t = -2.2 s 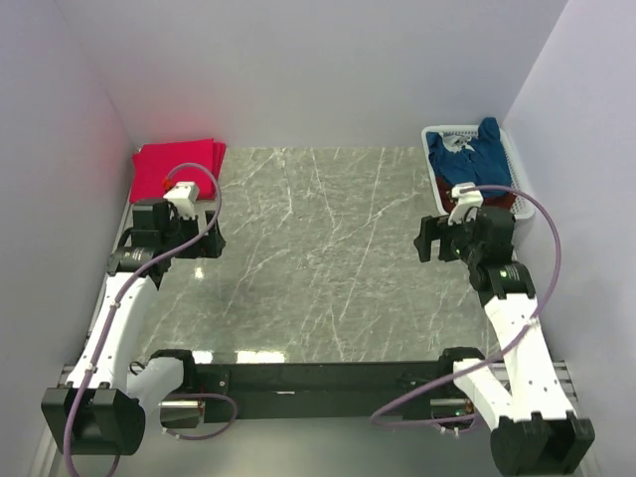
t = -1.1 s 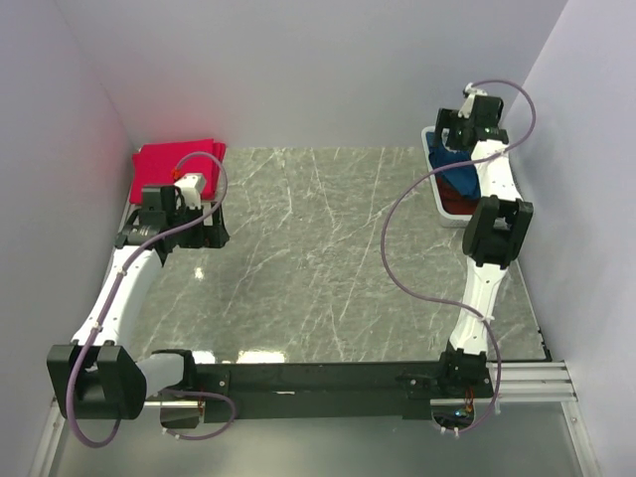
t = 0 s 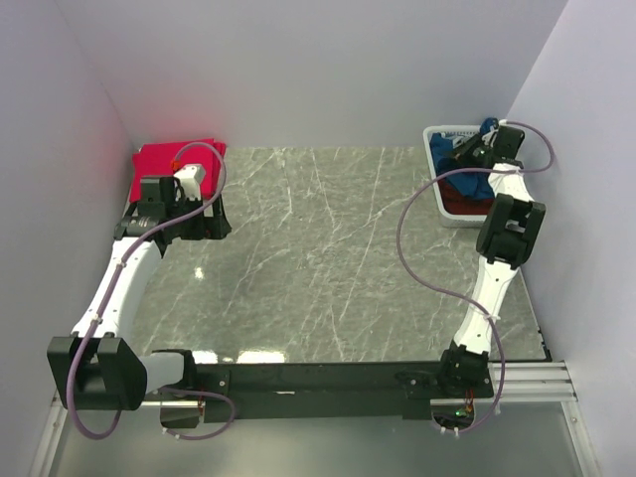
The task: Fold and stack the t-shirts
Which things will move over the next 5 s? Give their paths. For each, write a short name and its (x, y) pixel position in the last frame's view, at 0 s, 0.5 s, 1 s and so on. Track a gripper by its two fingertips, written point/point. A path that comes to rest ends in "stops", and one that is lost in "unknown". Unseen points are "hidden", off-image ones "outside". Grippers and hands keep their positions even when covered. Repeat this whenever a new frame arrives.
blue t-shirt: (471, 164) (470, 166) (461, 160) (382, 178) (325, 270) (323, 272) (320, 269) (308, 262) (300, 258) stops
robot's left gripper: (199, 228)/(230, 228) (200, 227)/(231, 227) (196, 217)/(228, 220) (192, 207)/(225, 211) (209, 232)/(235, 246) (229, 266)/(249, 279) (236, 273)/(236, 273) (197, 207)/(198, 207) (244, 229)/(262, 241) (274, 286)/(290, 302) (269, 270)/(269, 270)
robot's right gripper: (441, 156)/(441, 156) (446, 142)/(446, 142) (462, 110)/(462, 110) (400, 84)/(400, 84) (396, 220)/(405, 221) (379, 259)/(389, 256) (388, 275)/(402, 272) (391, 269)/(391, 269) (384, 261)/(391, 261) (377, 270)/(387, 270) (379, 275)/(379, 275)

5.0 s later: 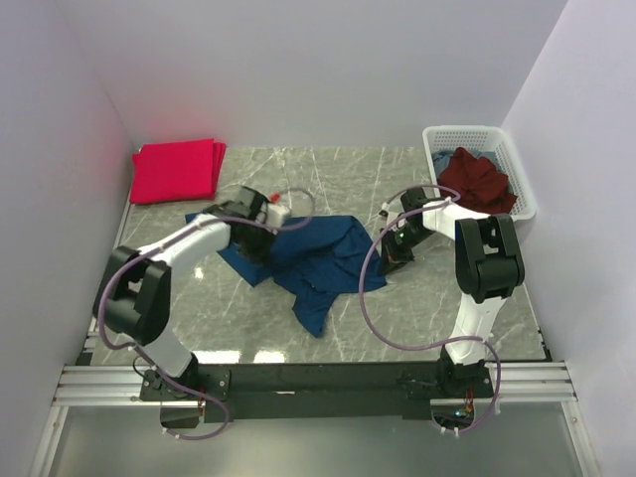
blue t-shirt: (302, 256) (309, 250) (316, 234) (313, 212) (302, 213) (307, 248) (308, 275) (308, 283) stops
robot's left gripper: (265, 265)/(265, 265) (223, 223)/(223, 223) (199, 194)/(199, 194) (168, 170)/(168, 170) (94, 160)/(94, 160) (153, 151)/(153, 151) (175, 166)/(198, 167) (187, 204)/(207, 208) (192, 217)/(212, 219) (191, 220)/(211, 223) (190, 215)/(210, 218)
robot's right gripper: (380, 274)/(380, 274) (404, 207)/(404, 207) (418, 192)/(418, 192) (444, 162)/(444, 162) (524, 159)/(524, 159) (453, 127)/(453, 127) (402, 139)/(421, 129) (395, 199)/(406, 194) (393, 217)/(404, 217) (390, 220)/(400, 221) (391, 220)/(396, 220)

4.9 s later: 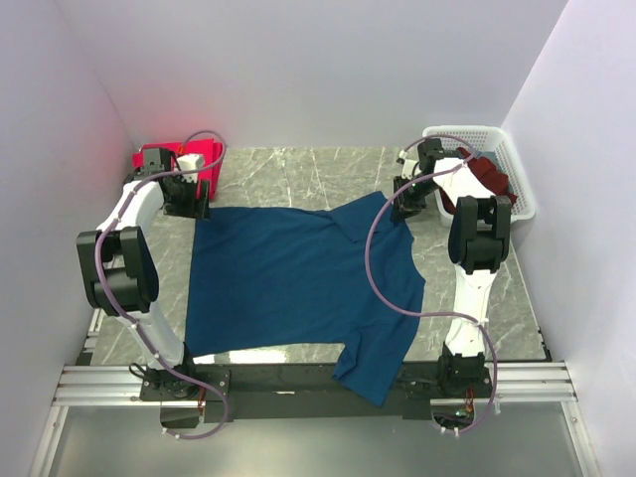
blue t-shirt: (308, 283) (308, 283) (308, 283) (308, 283) (308, 282) (309, 280) (309, 280) (309, 280) (309, 280) (316, 274) (318, 267)
robot's left gripper: (190, 215)/(210, 218) (189, 214)/(209, 216) (190, 213)/(204, 214) (191, 201)/(202, 203) (204, 210)/(204, 210) (204, 208)/(209, 209) (202, 199)/(209, 201) (207, 198)/(213, 199) (207, 205)/(214, 207) (218, 206)/(218, 206) (221, 181)/(221, 181)
robot's right gripper: (391, 220)/(396, 220) (393, 222)/(398, 223) (393, 222)/(393, 222) (393, 199)/(393, 199) (393, 189)/(393, 189) (398, 169)/(398, 169) (400, 171)/(400, 171) (399, 174)/(399, 174) (400, 174)/(400, 174) (408, 166)/(408, 166) (411, 157)/(411, 157)

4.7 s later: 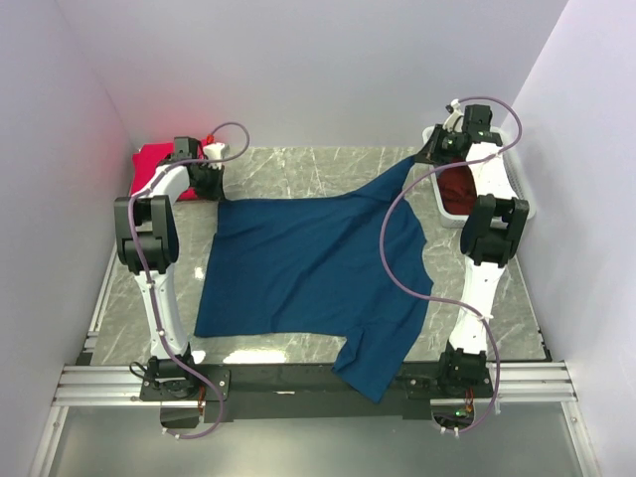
robot's left gripper: (224, 199)/(224, 199) (217, 171)/(217, 171) (207, 177)/(207, 177) (205, 180)/(205, 180) (201, 188)/(201, 188) (202, 198)/(202, 198) (203, 231)/(203, 231) (202, 243)/(202, 243) (202, 240)/(203, 241) (239, 211)/(249, 225) (325, 226)/(343, 241)
robot's right gripper: (414, 160)/(414, 160) (407, 157)/(407, 157) (402, 175)/(402, 175) (399, 195)/(399, 195) (397, 230)/(397, 230) (400, 239)/(400, 239) (403, 256)/(403, 256) (404, 265)/(404, 265) (403, 261)/(403, 261) (400, 252)/(400, 252) (397, 214)/(397, 214)

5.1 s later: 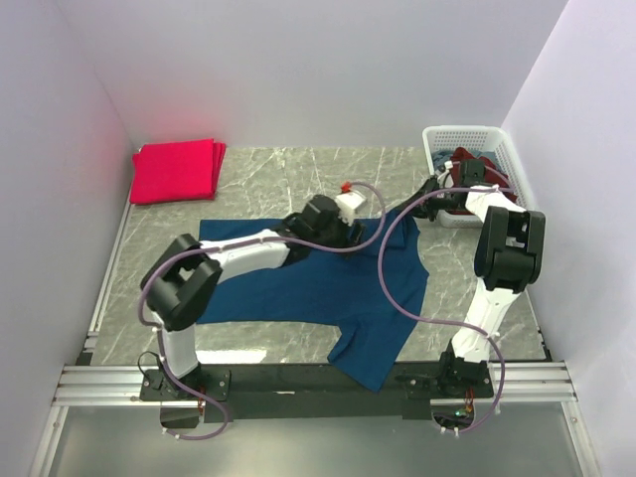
robot's left gripper: (344, 232)/(360, 245) (366, 246)/(374, 253) (376, 244)/(385, 254) (375, 240)/(383, 248) (377, 233)/(377, 233) (377, 238)/(377, 238) (375, 228)/(380, 233) (376, 237)/(382, 243) (378, 238)/(378, 238) stops
robot's right gripper: (396, 210)/(396, 210) (397, 202)/(397, 202) (397, 201)/(397, 201) (396, 202)/(396, 202) (395, 203)/(395, 203) (394, 205)/(394, 205) (394, 210)/(394, 210) (394, 210)/(394, 210) (394, 210)/(394, 210) (394, 210)/(394, 210) (397, 224)/(397, 224)

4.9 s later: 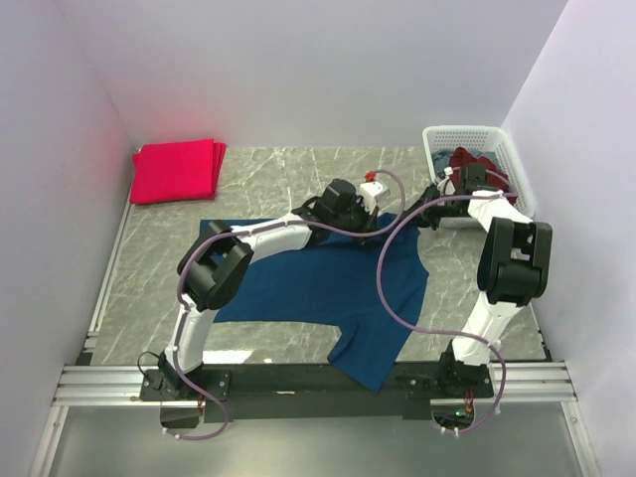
blue t-shirt: (315, 280) (315, 281) (315, 281) (315, 281) (315, 281) (315, 281) (315, 281) (314, 279) (311, 270) (308, 264) (308, 263)
robot's left gripper: (380, 235)/(380, 235) (369, 255)/(369, 255) (365, 267)/(365, 267) (303, 225)/(312, 234) (198, 200)/(212, 200) (192, 217)/(208, 215) (197, 220)/(208, 218) (204, 220)/(204, 220) (192, 218)/(192, 218) (182, 209)/(190, 207) (188, 221)/(190, 221)
robot's right gripper: (396, 220)/(396, 220) (399, 257)/(399, 257) (404, 274)/(407, 276) (411, 226)/(423, 228) (401, 211)/(415, 213) (398, 215)/(409, 217) (397, 219)/(402, 220) (398, 218)/(398, 218) (398, 202)/(398, 202) (388, 194)/(400, 194) (380, 212)/(384, 212)

